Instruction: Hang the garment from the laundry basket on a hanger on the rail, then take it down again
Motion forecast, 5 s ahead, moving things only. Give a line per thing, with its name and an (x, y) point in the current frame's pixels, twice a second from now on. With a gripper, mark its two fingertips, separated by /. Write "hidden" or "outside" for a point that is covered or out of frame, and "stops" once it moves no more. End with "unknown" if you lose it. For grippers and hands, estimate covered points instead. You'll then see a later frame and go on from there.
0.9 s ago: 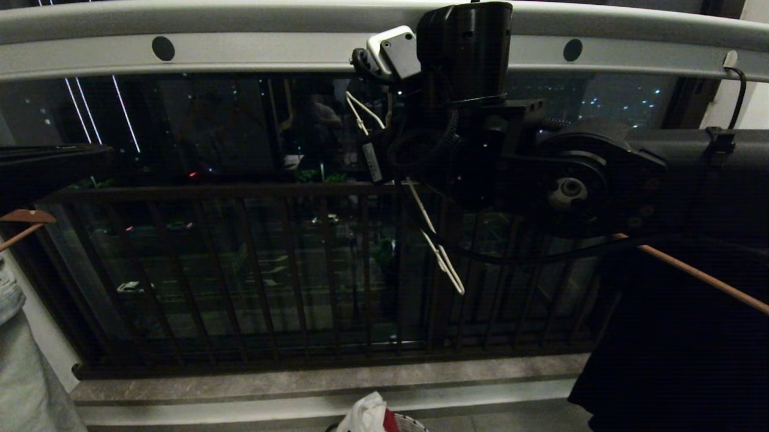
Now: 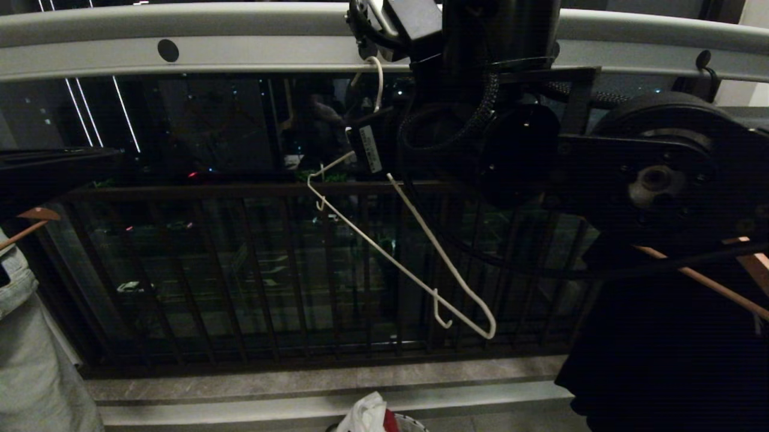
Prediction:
white wire hanger: (398, 209) (403, 208) (408, 208) (400, 206) (393, 199) (397, 199) (397, 203) (400, 211) (396, 220) (393, 228) (383, 226)
robot's left gripper: (117, 151)/(120, 153) (142, 167)/(145, 169) (145, 188)/(149, 190) (84, 269)/(87, 271) outside outside outside outside stops
robot's right gripper: (353, 131)/(414, 107) (395, 109)/(470, 81) (529, 103)/(532, 102) outside outside stops

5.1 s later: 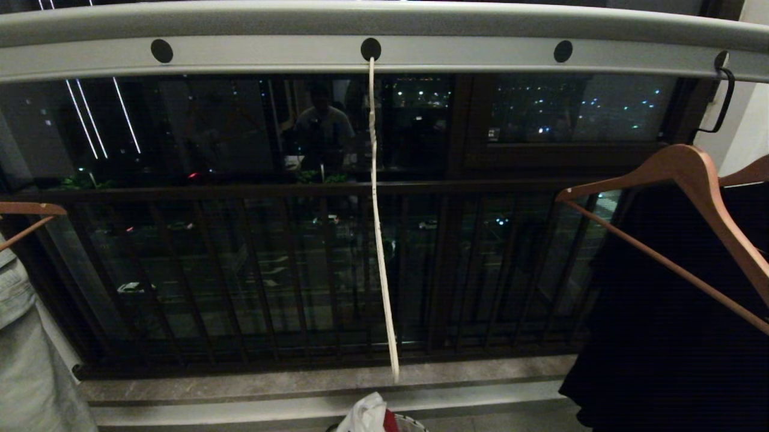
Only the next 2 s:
white wire hanger: (381, 226) (363, 219) (355, 217) (345, 221) (344, 223)

